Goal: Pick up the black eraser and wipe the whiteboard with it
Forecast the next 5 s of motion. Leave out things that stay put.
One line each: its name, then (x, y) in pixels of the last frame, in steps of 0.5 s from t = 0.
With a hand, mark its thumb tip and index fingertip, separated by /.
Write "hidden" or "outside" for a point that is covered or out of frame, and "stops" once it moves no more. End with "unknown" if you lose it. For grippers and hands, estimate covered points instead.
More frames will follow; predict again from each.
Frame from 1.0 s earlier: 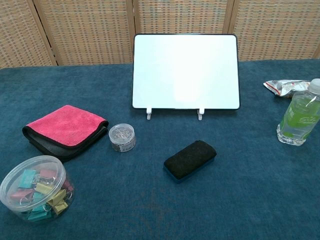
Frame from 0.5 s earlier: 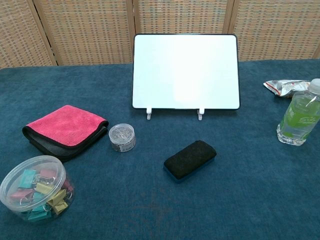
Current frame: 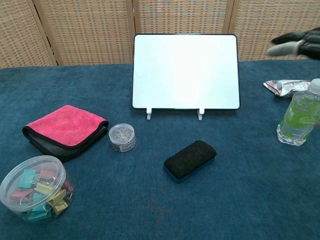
black eraser: (190, 161) (190, 161) (190, 161) (190, 161) (191, 140) (184, 73) (189, 62) (188, 70) (188, 69) (192, 70) (195, 73)
five-fingered robot hand: (315, 124)/(267, 53) (250, 161)/(190, 116) (222, 170)/(166, 134) (207, 178)/(158, 148) (194, 156)/(170, 135) (182, 87)/(168, 64) (185, 74)/(174, 53) (185, 80)/(171, 53) (189, 78)/(166, 38) (196, 79)/(170, 34) (203, 79)/(177, 36)

